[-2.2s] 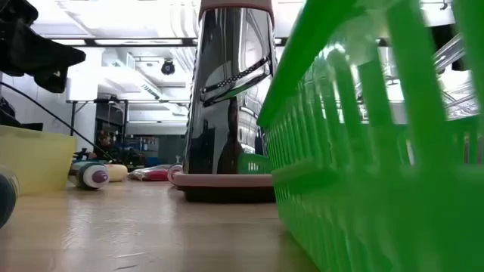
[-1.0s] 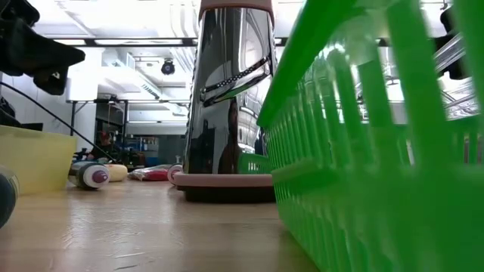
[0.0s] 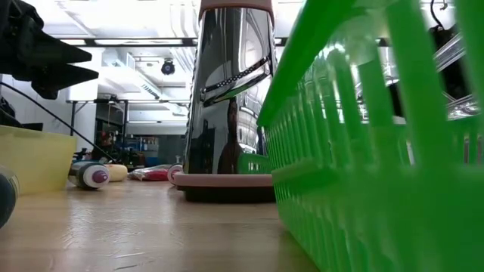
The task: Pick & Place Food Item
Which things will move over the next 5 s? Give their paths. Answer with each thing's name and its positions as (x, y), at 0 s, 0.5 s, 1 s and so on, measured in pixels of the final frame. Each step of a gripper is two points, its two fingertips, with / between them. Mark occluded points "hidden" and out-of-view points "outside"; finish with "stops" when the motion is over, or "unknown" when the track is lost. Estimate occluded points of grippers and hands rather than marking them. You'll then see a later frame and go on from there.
robot's left gripper: (99, 73)/(92, 56) (99, 71)/(92, 54) (101, 41)/(90, 21) (118, 61)/(108, 45) (148, 60)/(143, 46) (164, 55)/(160, 43) (168, 50)/(163, 38) stops
robot's right gripper: (375, 103)/(369, 114) (356, 125)/(357, 127) (338, 142)/(343, 139) (341, 140)/(347, 137) (357, 154)/(362, 150) (357, 150)/(363, 149) (355, 159)/(361, 159) (351, 181)/(357, 177) (350, 178)/(353, 175) (354, 165)/(355, 160) (325, 105)/(327, 103)

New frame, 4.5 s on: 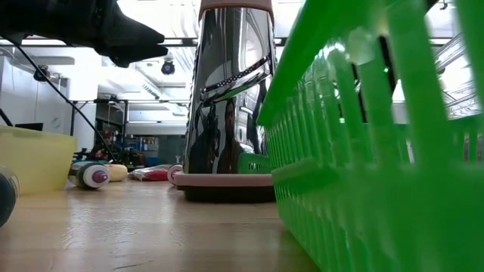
robot's left gripper: (167, 51)/(163, 39) (167, 51)/(162, 40) (170, 22)/(161, 2) outside outside outside outside outside outside outside outside
robot's right gripper: (354, 165)/(355, 160) (325, 105)/(327, 103) (298, 50)/(299, 53) outside/(256, 3) outside outside/(261, 0) (336, 18)/(329, 21) (334, 11)/(327, 14) outside outside outside

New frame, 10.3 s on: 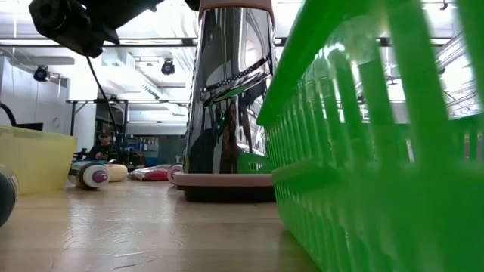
robot's left gripper: outside outside outside outside outside outside (184, 4)/outside (182, 11)/outside (182, 14)/outside (175, 6)/outside (165, 4)/outside

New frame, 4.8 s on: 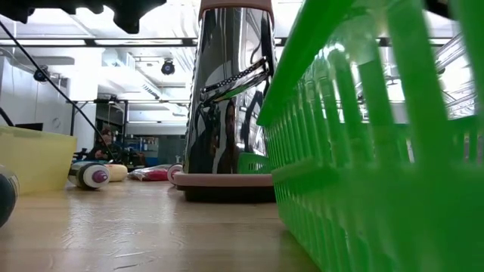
robot's left gripper: outside (164, 3)/outside (163, 3)/outside (163, 3)/outside (163, 3)/outside (164, 3)/outside (162, 18)/outside (161, 58)/(148, 41) (172, 89)/(169, 77) (171, 113)/(164, 110) (165, 127)/(169, 134)
robot's right gripper: outside outside outside outside outside outside/(476, 67) outside/(376, 4) outside/(358, 0) outside outside outside

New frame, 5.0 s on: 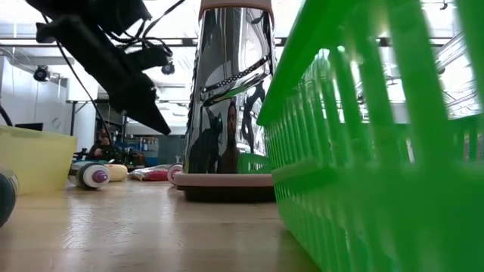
red popcorn packet: (157, 173) (157, 173) (157, 173) (157, 174) (158, 172) (158, 169) (157, 159) (151, 137) (144, 116) (135, 99) (116, 94)
robot's left gripper: (165, 127)/(169, 134) (162, 143)/(170, 154) (171, 160)/(179, 166) (161, 170)/(169, 180) (164, 173)/(172, 182) (166, 175)/(166, 175) (170, 145)/(170, 145) (165, 116)/(165, 116) (159, 95)/(159, 95) (140, 79)/(140, 79) (121, 73)/(121, 73)

